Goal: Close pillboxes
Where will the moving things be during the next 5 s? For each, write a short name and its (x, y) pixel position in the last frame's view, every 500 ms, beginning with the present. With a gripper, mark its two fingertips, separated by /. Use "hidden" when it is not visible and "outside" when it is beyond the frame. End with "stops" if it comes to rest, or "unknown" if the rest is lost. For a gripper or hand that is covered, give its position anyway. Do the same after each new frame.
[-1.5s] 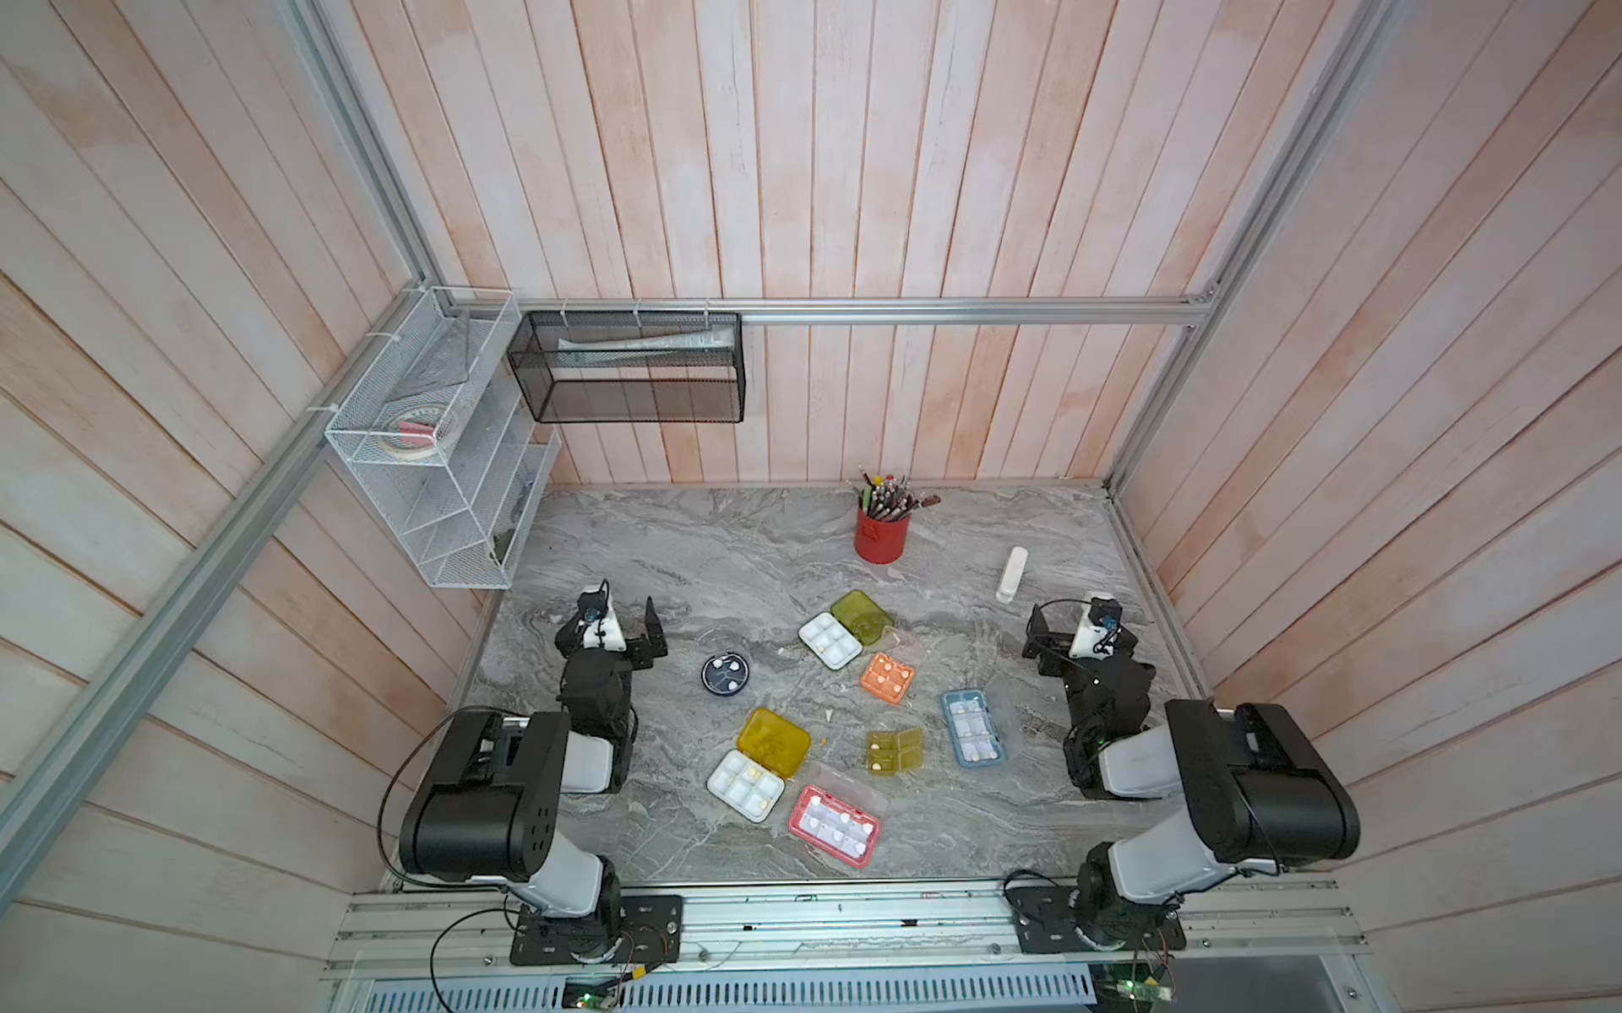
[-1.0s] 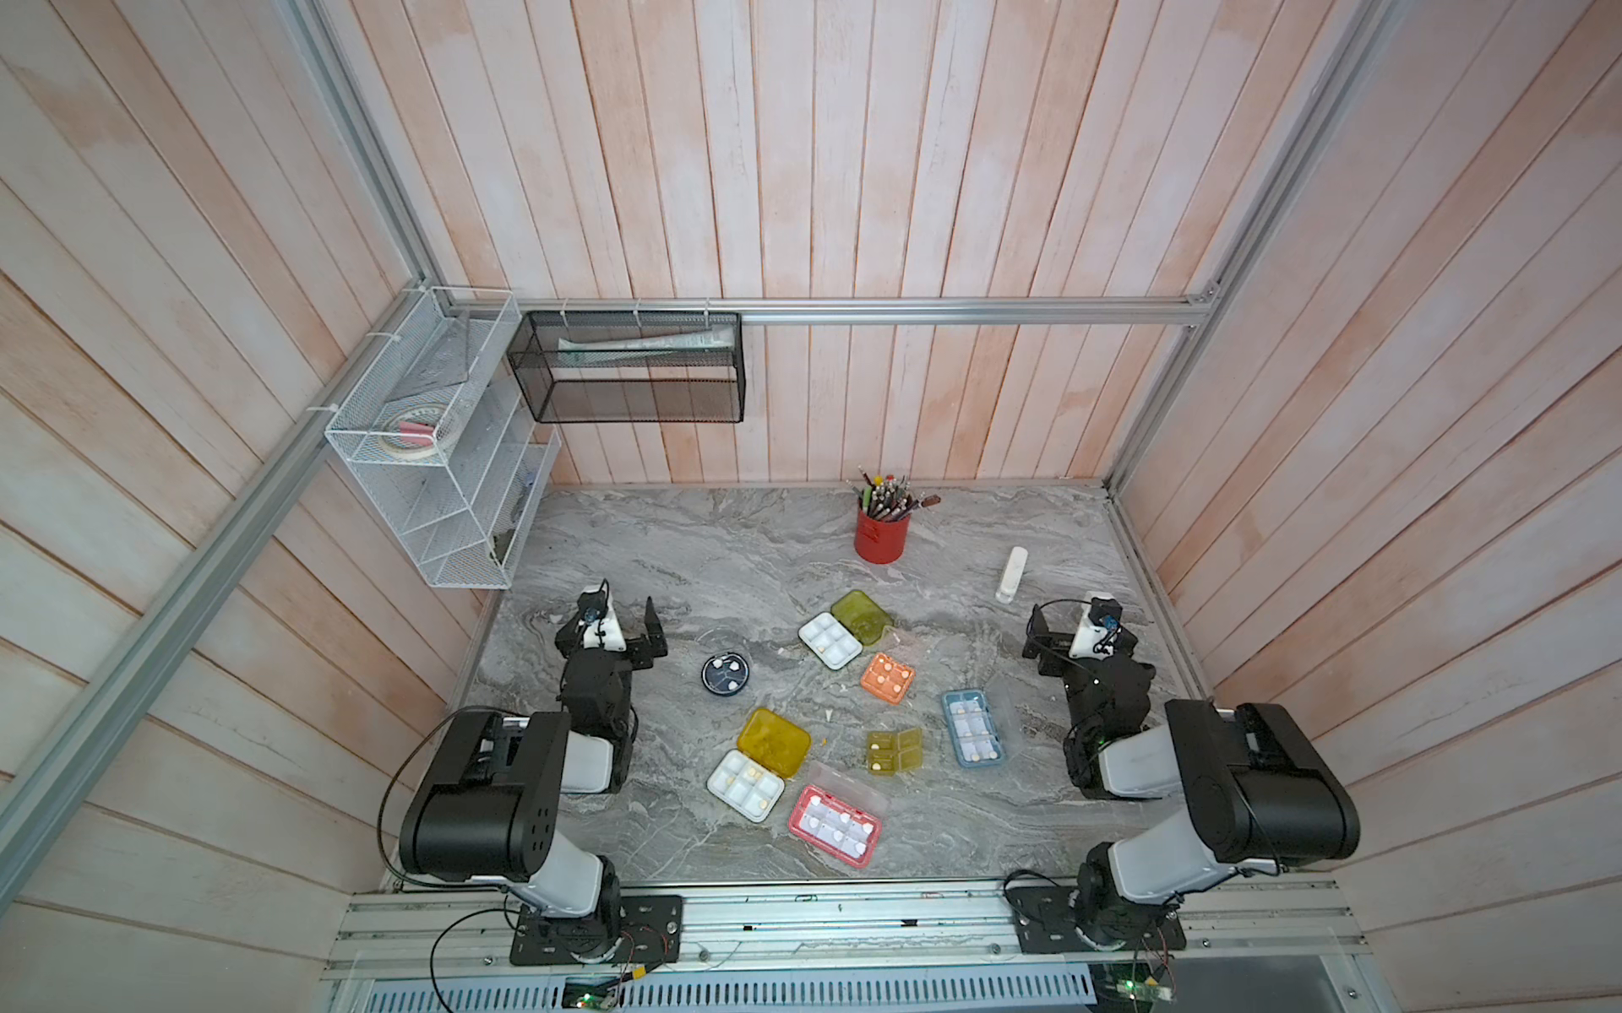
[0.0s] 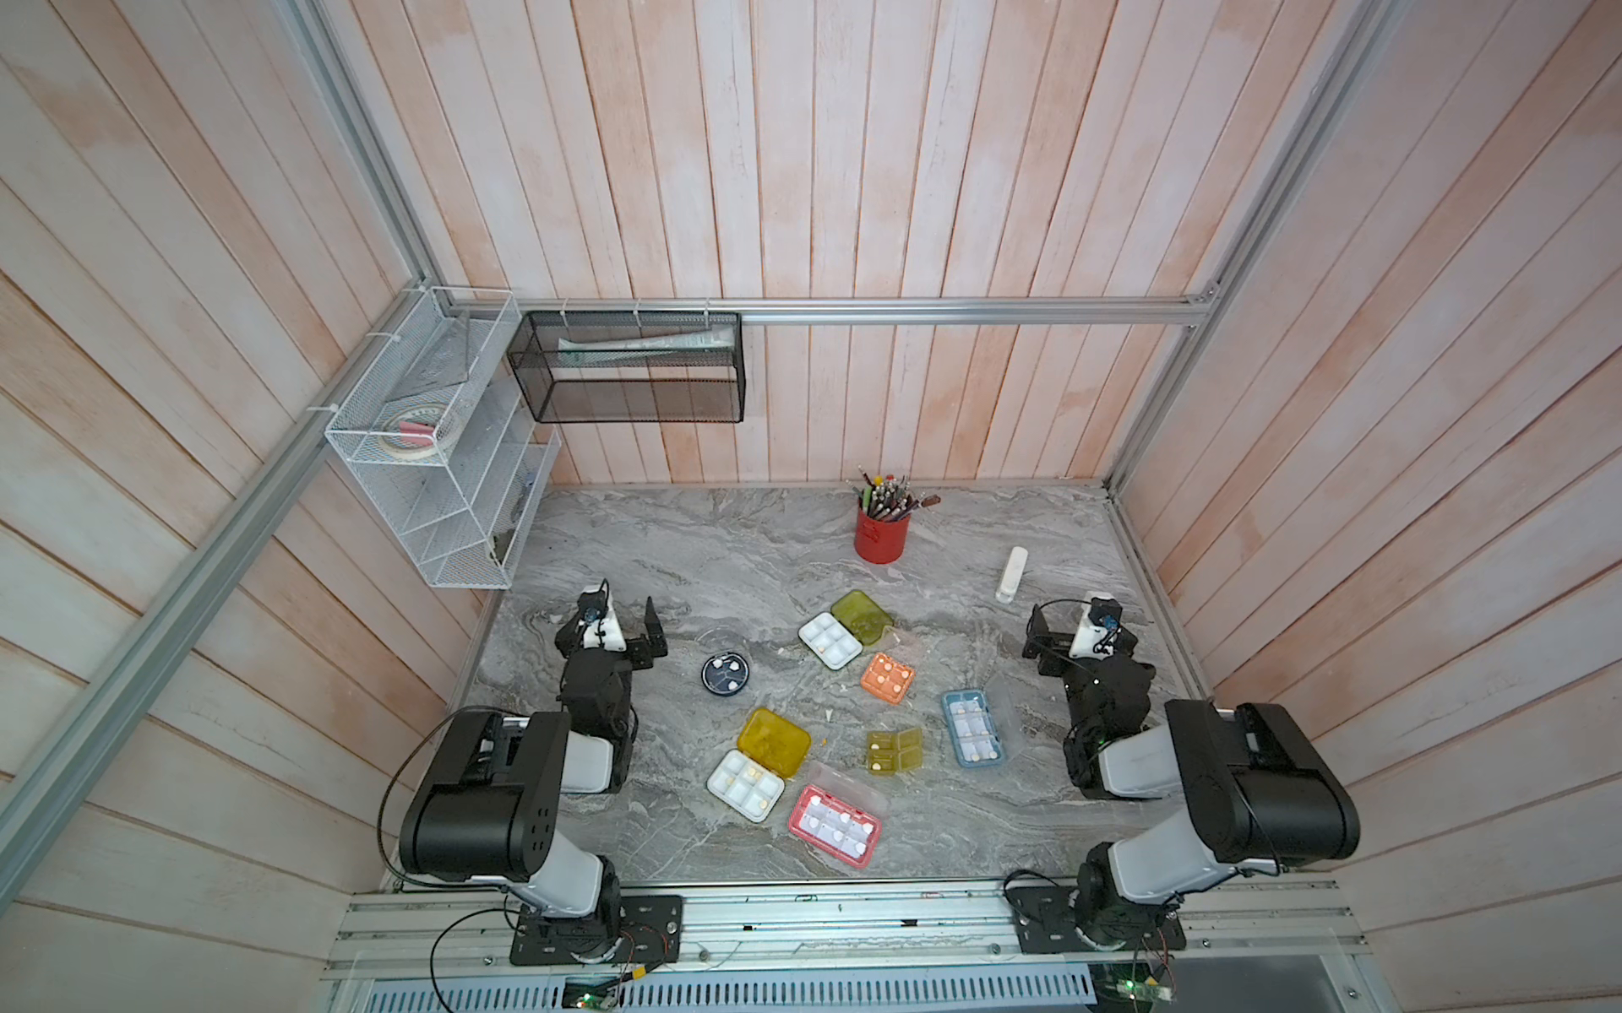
robot's left gripper: (586, 609)/(648, 600) (586, 609)/(648, 600) (586, 609)/(648, 600) (569, 606)/(632, 590) (559, 574)/(618, 545) (638, 549)/(692, 540) (676, 588)/(726, 585) (697, 635)/(741, 628) stops
robot's right gripper: (1036, 608)/(1098, 613) (1036, 608)/(1098, 613) (1036, 608)/(1098, 613) (1069, 586)/(1133, 605) (1120, 542)/(1178, 576) (1064, 566)/(1116, 591) (1020, 606)/(1071, 626) (976, 638)/(1028, 652) (977, 641)/(1027, 658) (929, 638)/(972, 655) (896, 669)/(940, 682)

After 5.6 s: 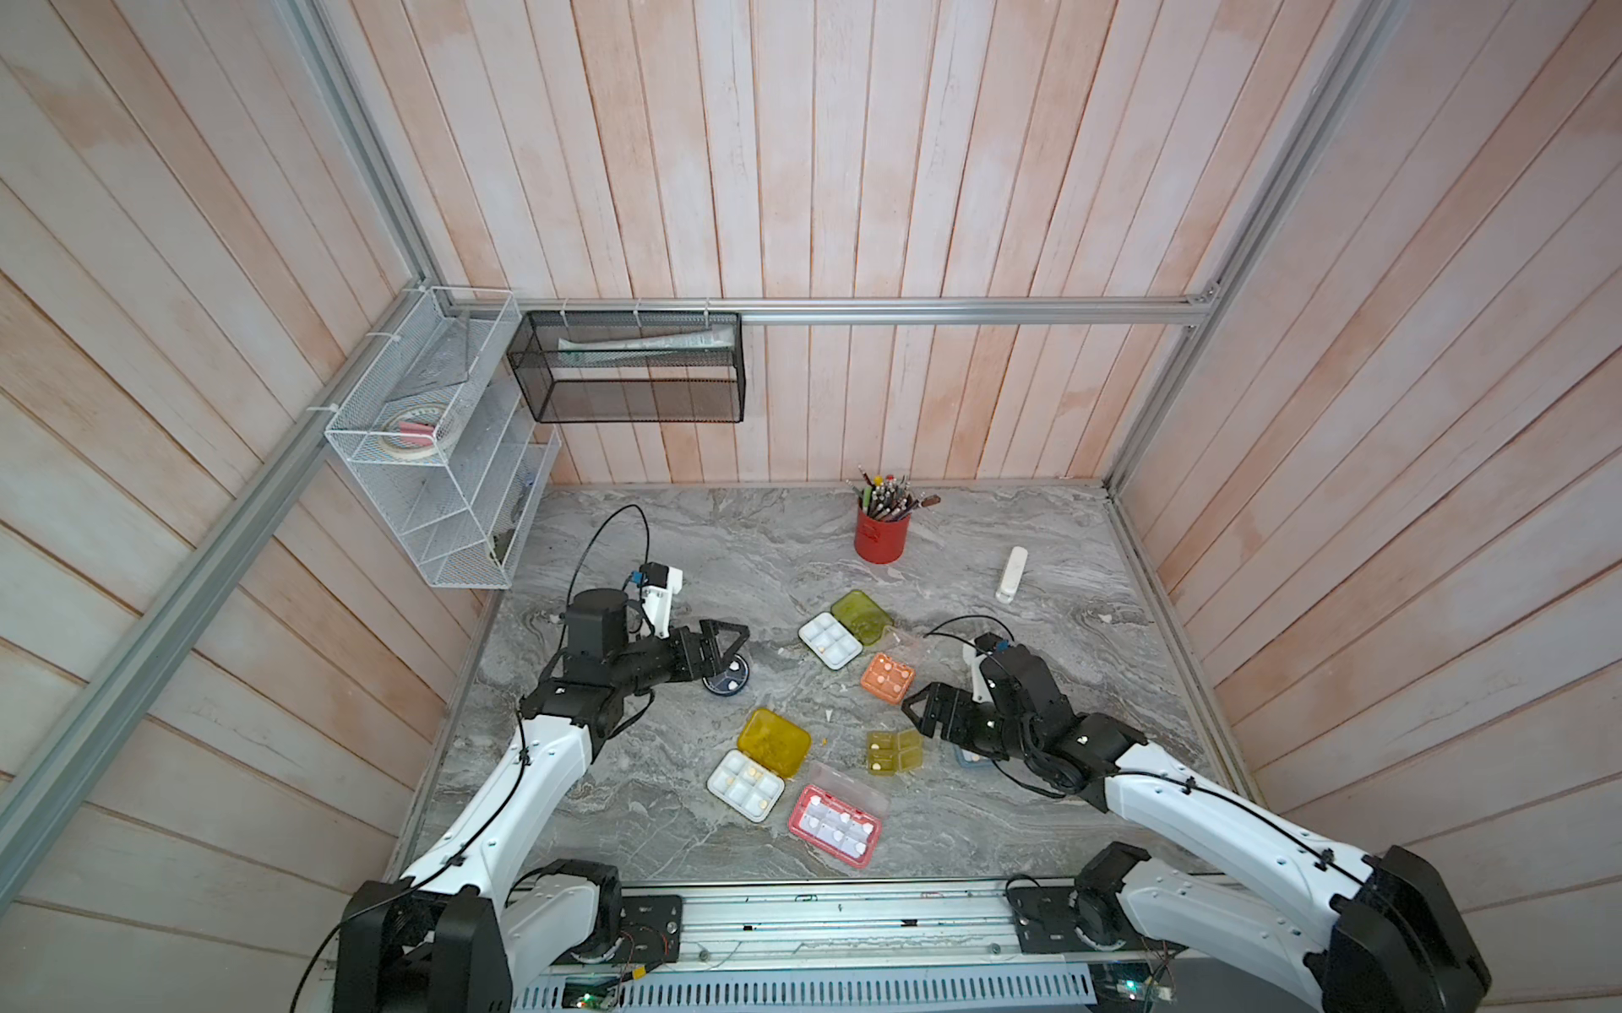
robot's left gripper: (705, 637)/(747, 632) (705, 638)/(747, 632) (705, 638)/(747, 632) (705, 638)/(747, 632) (705, 638)/(747, 632) (706, 638)/(748, 633) (730, 649)/(768, 647) (830, 670)/(870, 682) (942, 699)/(987, 723) (963, 715)/(1013, 740) (970, 718)/(1019, 740)
robot's right gripper: (905, 705)/(949, 721) (903, 719)/(948, 736) (901, 733)/(948, 751) (909, 734)/(955, 753) (924, 734)/(972, 757) (957, 720)/(999, 753) (932, 715)/(976, 740) (961, 688)/(1005, 717) (1036, 669)/(1078, 709) (1031, 666)/(1069, 705) (1024, 649)/(1061, 685)

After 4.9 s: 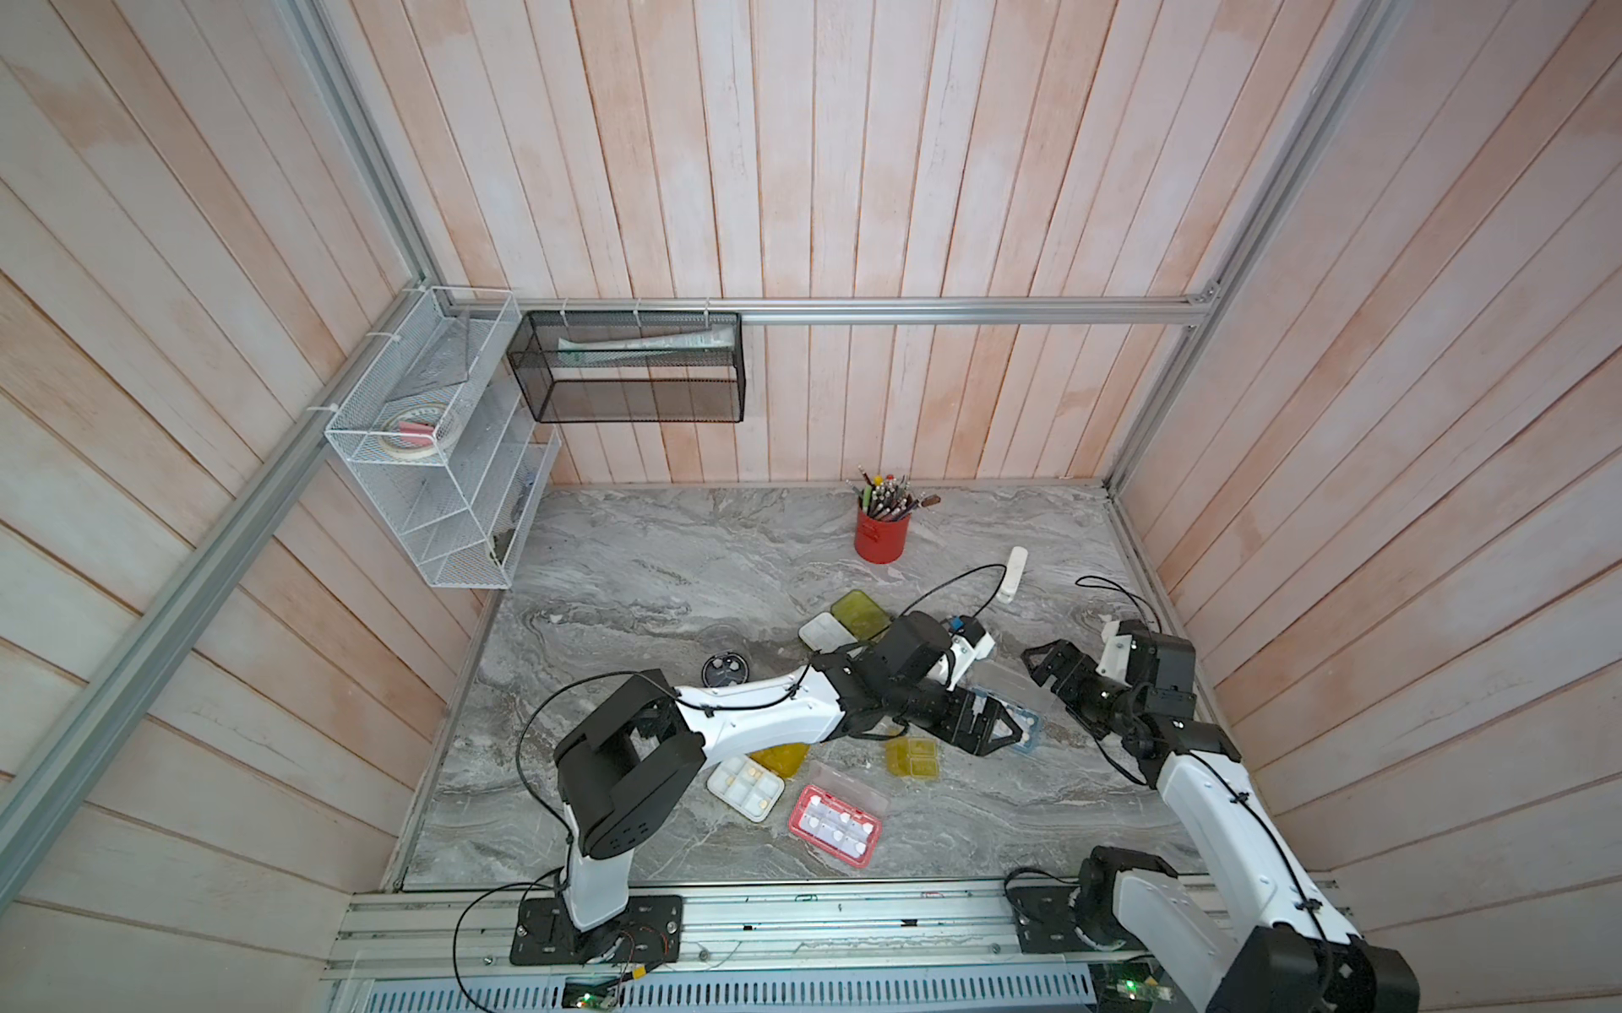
robot's right gripper: (1026, 654)/(1063, 691) (1017, 645)/(1053, 679) (1016, 647)/(1053, 679) (1032, 648)/(1073, 685) (1037, 653)/(1079, 691) (1036, 641)/(1076, 679) (1023, 617)/(1058, 650) (992, 626)/(1028, 656) (989, 645)/(1023, 675) stops

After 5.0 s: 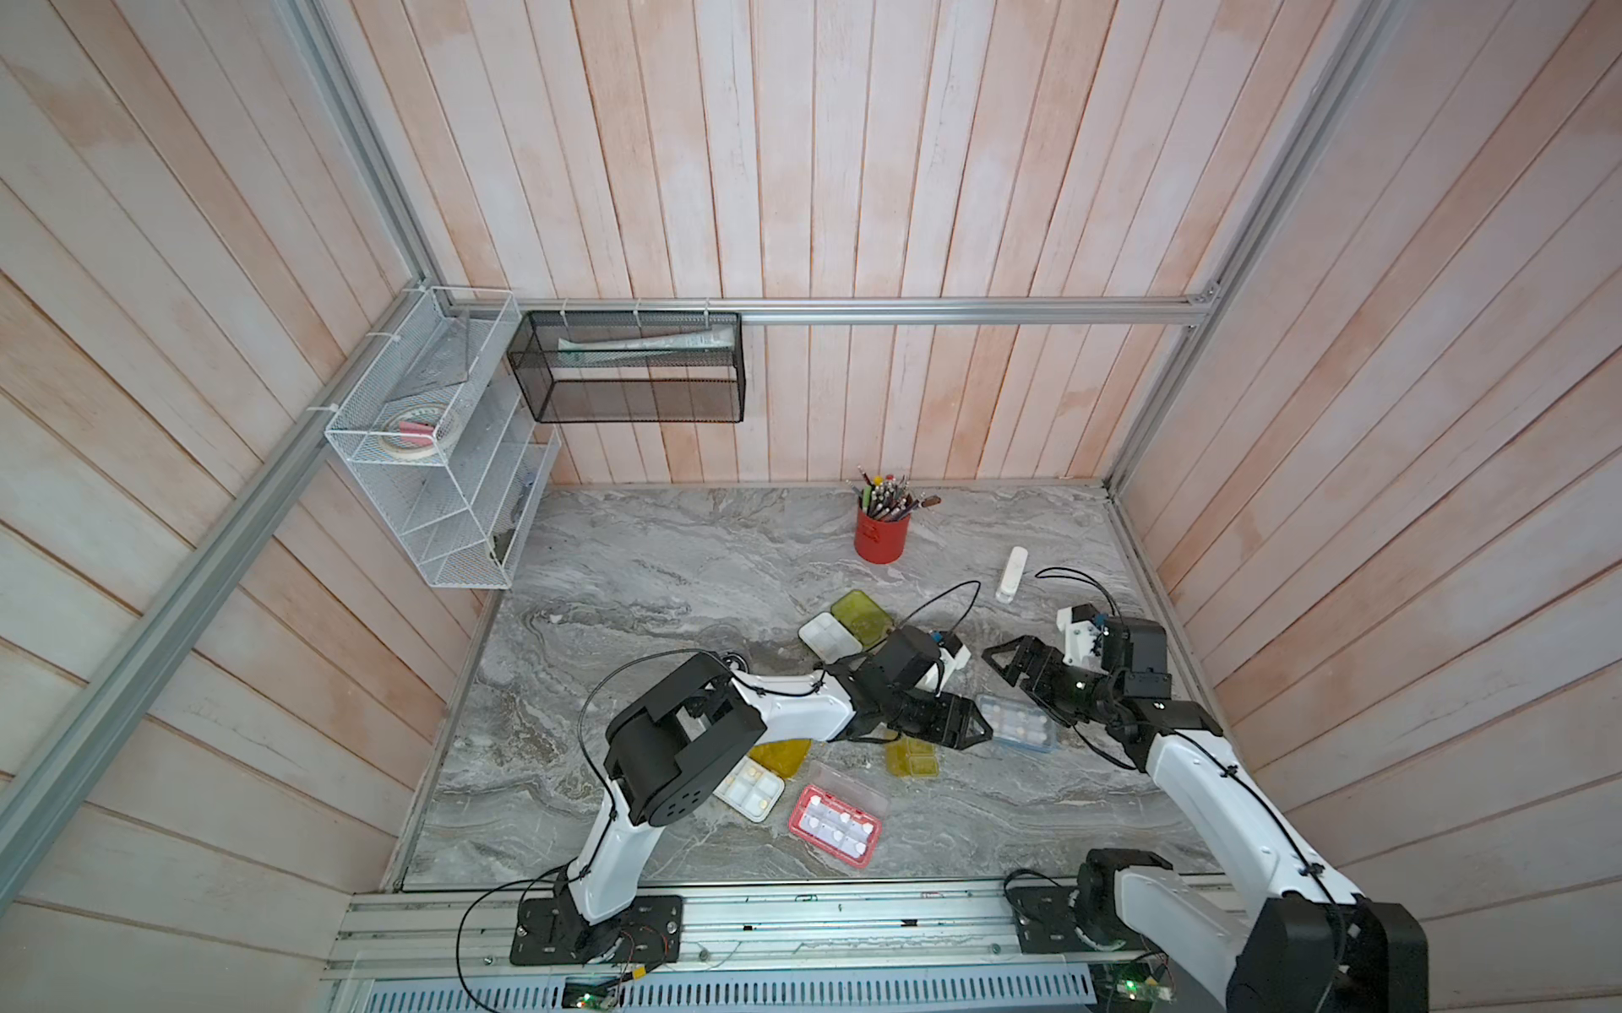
robot's right gripper: (986, 654)/(1021, 683) (998, 662)/(1039, 694) (1032, 679)/(1075, 723) (1021, 693)/(1060, 738) (1019, 693)/(1057, 737) (1006, 688)/(1041, 730) (1004, 698)/(1039, 740) (1011, 688)/(1048, 726) (1007, 697)/(1041, 734) stops

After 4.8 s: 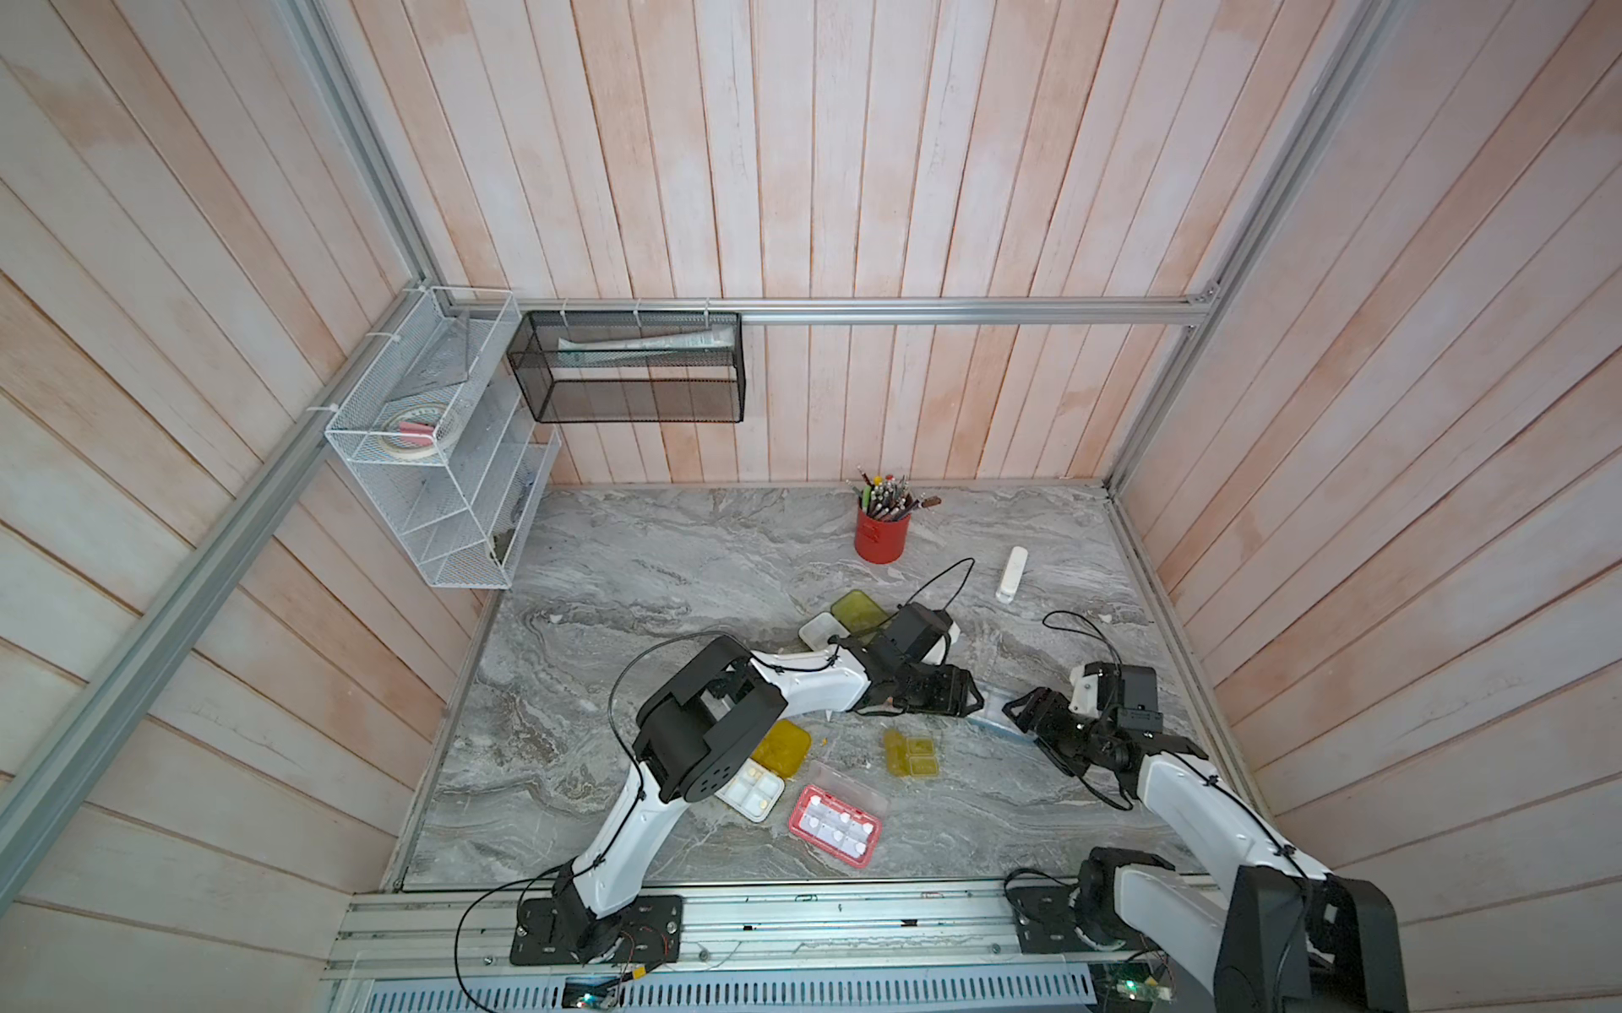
robot's left gripper: (951, 702)/(983, 704) (949, 701)/(980, 706) (952, 701)/(981, 706) (955, 703)/(982, 708) (951, 700)/(975, 706) (951, 697)/(984, 705) (942, 680)/(977, 684) (940, 675)/(973, 677) (841, 647)/(873, 645) (805, 666)/(839, 665) (797, 688)/(832, 685)
robot's right gripper: (1006, 709)/(1033, 737) (1008, 710)/(1033, 735) (1009, 711)/(1030, 730) (1004, 706)/(1026, 725) (1001, 701)/(1023, 719) (1000, 699)/(1030, 722) (1011, 671)/(1043, 693) (953, 693)/(982, 710) (944, 705)/(973, 723) stops

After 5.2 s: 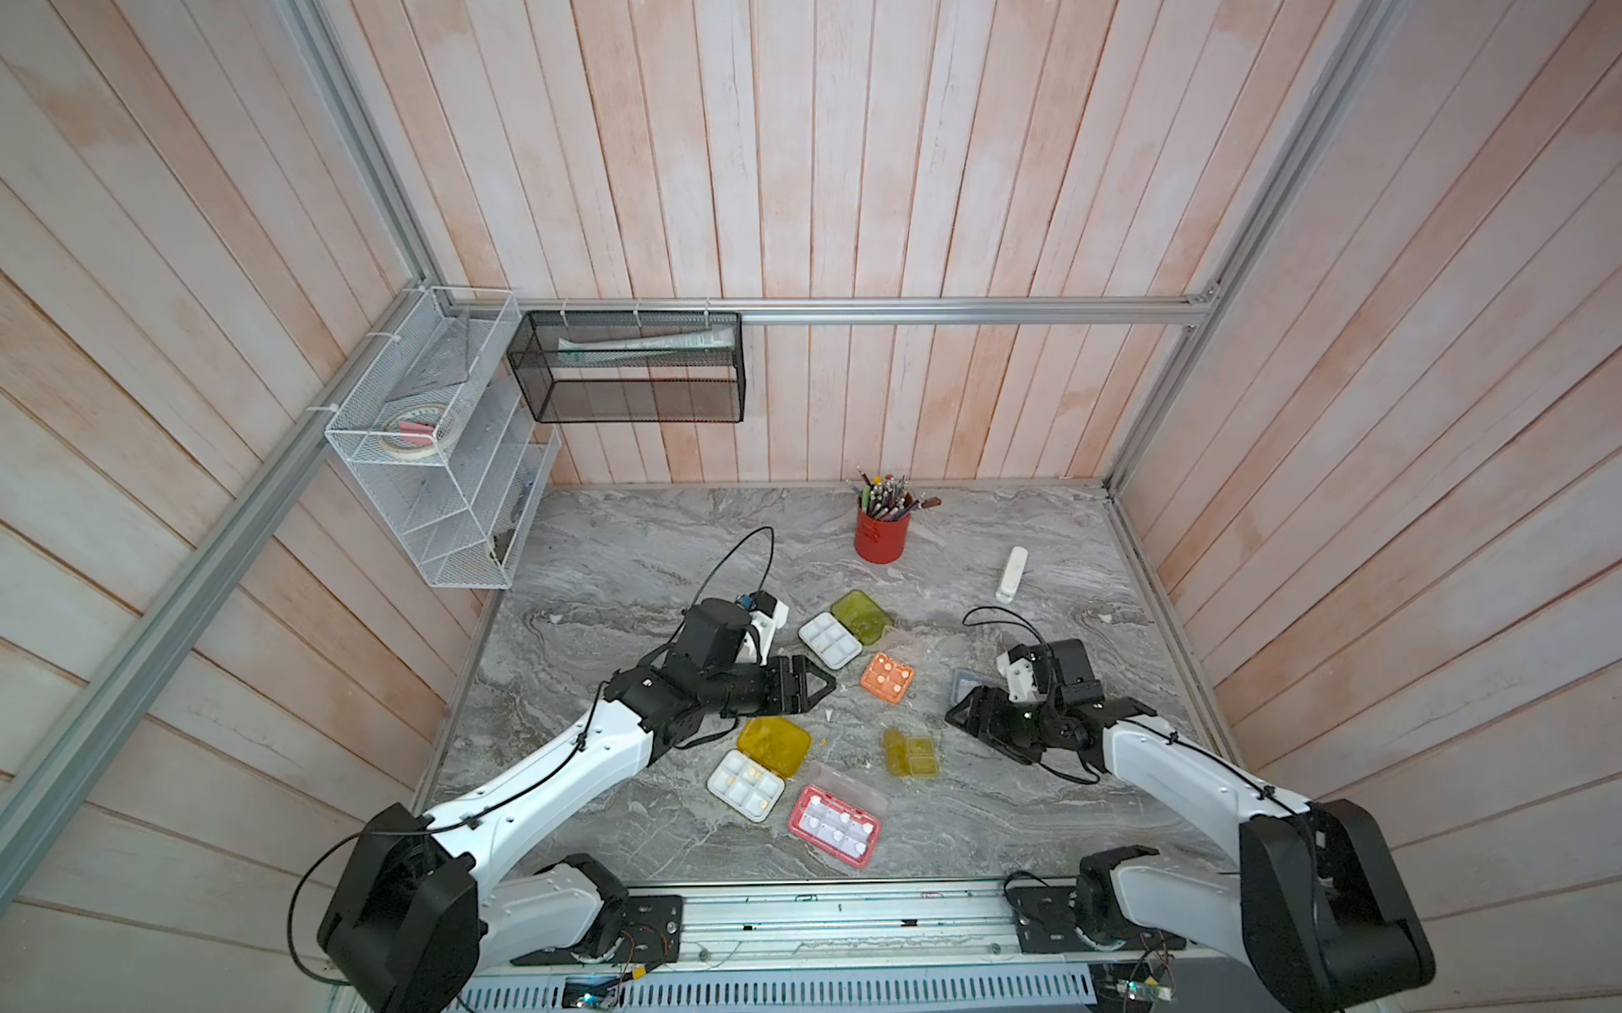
robot's left gripper: (799, 688)/(834, 684) (800, 681)/(835, 678) (796, 675)/(830, 670) (840, 722)/(874, 723) (846, 721)/(880, 722) (826, 670)/(855, 665) (838, 679)/(865, 672) (846, 686)/(873, 679) (847, 684)/(873, 677) (849, 685)/(874, 678) (855, 701)/(881, 692)
robot's right gripper: (948, 717)/(979, 736) (947, 695)/(978, 713) (945, 680)/(974, 697) (938, 718)/(967, 734) (931, 722)/(960, 739) (931, 635)/(959, 651) (908, 609)/(934, 625) (890, 611)/(913, 625) (876, 616)/(899, 630) stops

